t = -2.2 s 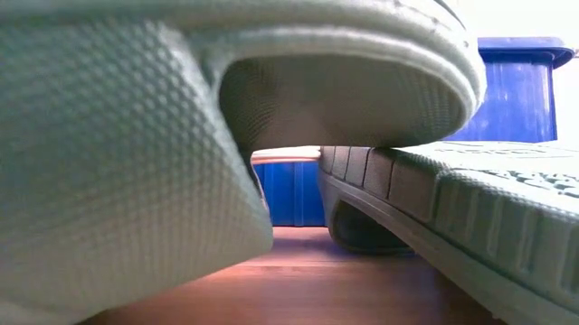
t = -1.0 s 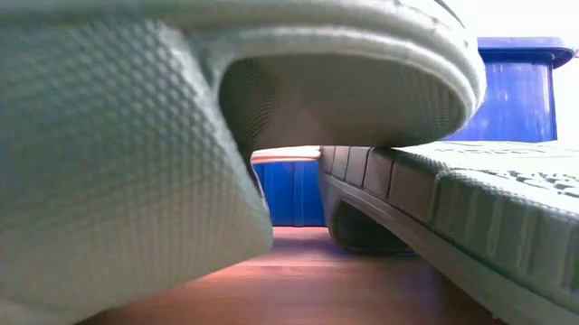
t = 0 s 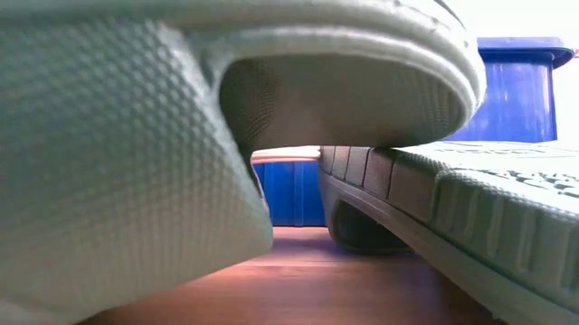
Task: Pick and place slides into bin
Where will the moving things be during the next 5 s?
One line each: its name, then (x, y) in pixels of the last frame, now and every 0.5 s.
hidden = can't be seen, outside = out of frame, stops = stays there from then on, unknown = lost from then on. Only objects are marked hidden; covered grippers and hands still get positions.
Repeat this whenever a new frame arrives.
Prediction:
green slide sandal: (470, 217) (470, 217) (470, 217) (470, 217) (470, 217) (470, 217) (470, 217) (470, 217) (469, 213) (469, 230) (469, 230)

